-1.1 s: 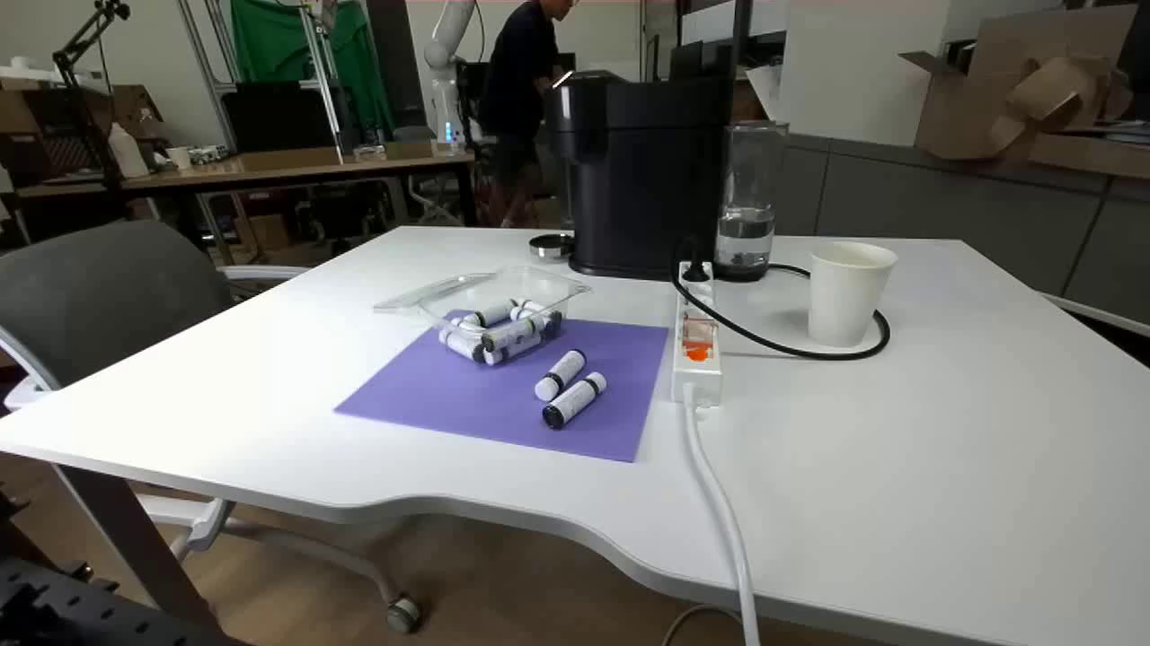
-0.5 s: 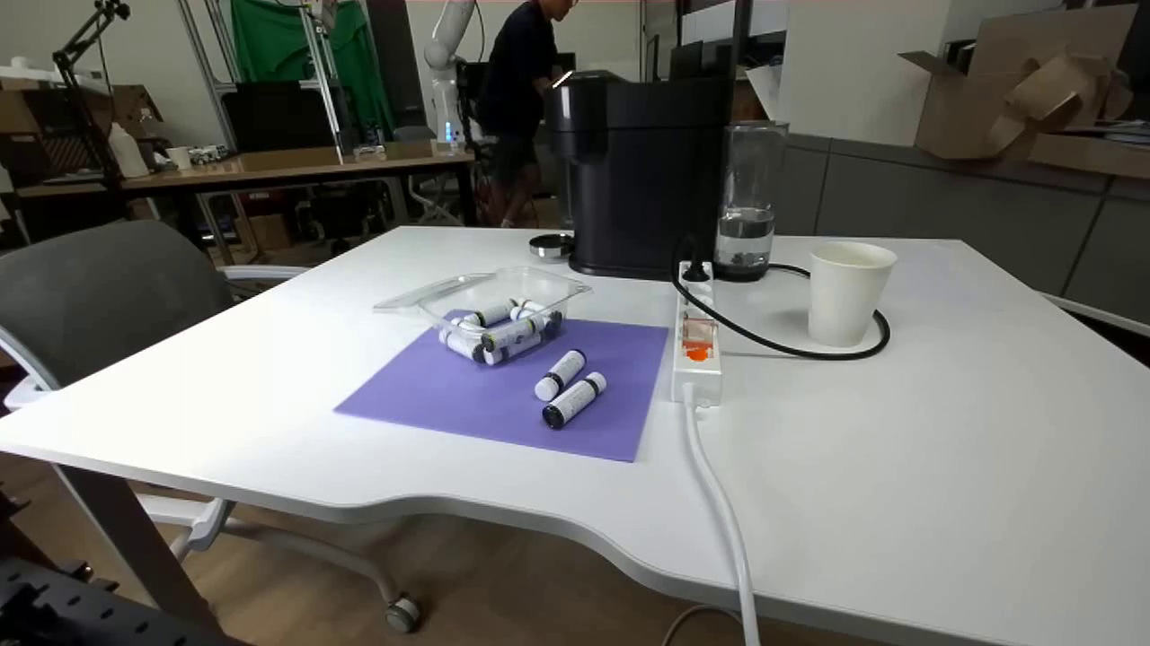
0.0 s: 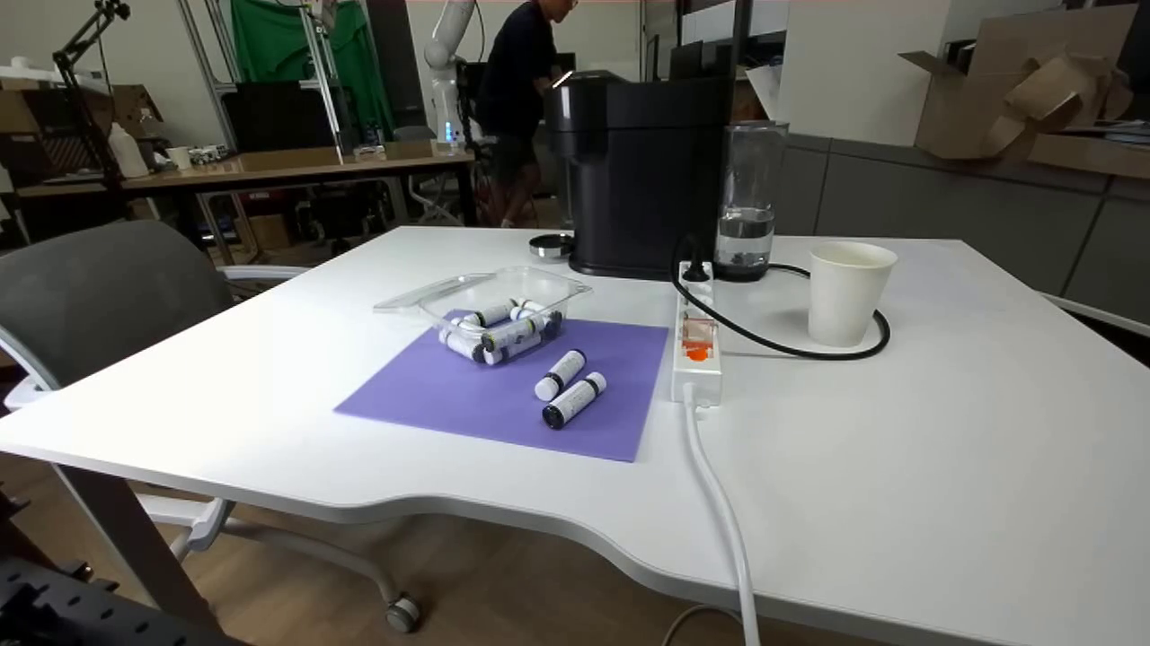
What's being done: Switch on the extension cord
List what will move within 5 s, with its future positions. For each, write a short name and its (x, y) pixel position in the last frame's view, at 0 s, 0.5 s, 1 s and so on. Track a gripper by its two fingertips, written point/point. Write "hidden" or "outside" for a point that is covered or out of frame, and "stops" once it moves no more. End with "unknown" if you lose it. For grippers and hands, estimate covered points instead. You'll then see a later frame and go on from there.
black two-finger gripper: outside (403, 84)/(536, 73) (532, 126)/(654, 119) (560, 155)/(671, 148) (646, 230)/(706, 228) (705, 275)/(715, 275) (709, 293)/(718, 293) (700, 310)/(709, 310) (697, 332)/(707, 332) (700, 345)/(709, 345) (701, 350)/(710, 350)

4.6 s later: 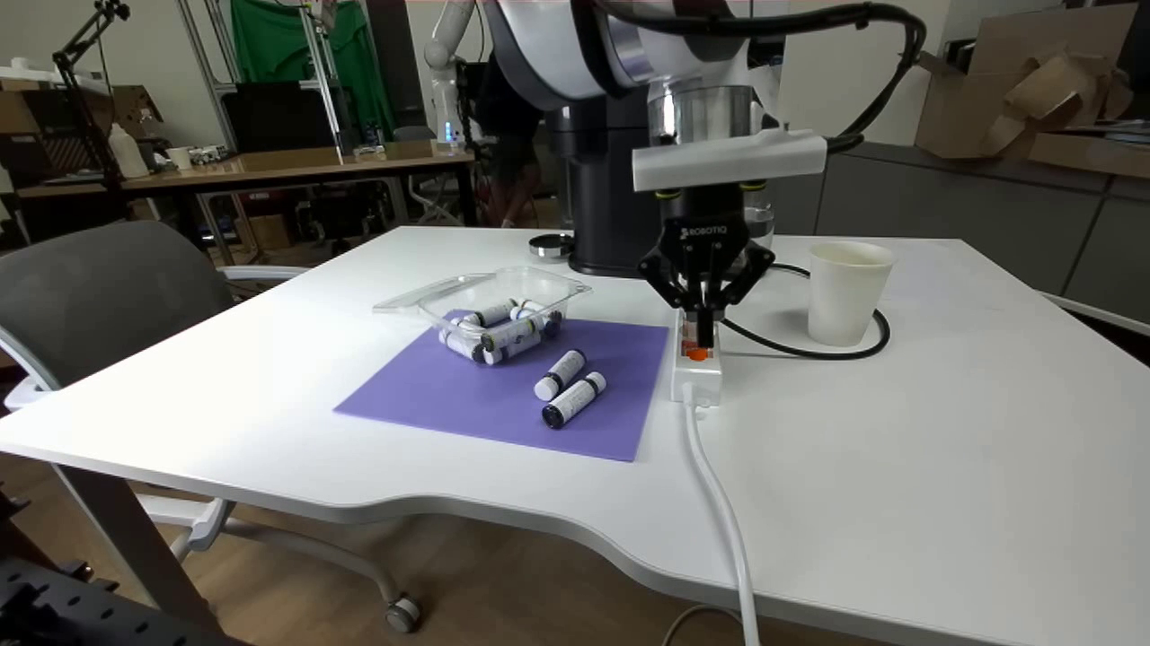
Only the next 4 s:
black two-finger gripper: (701, 348)/(710, 348) (701, 351)/(710, 351) (701, 353)/(710, 353) (706, 354)/(715, 354) (709, 356)/(718, 356) (703, 352)/(712, 353) (676, 329)/(688, 330) (649, 306)/(665, 308) (632, 293)/(650, 294)

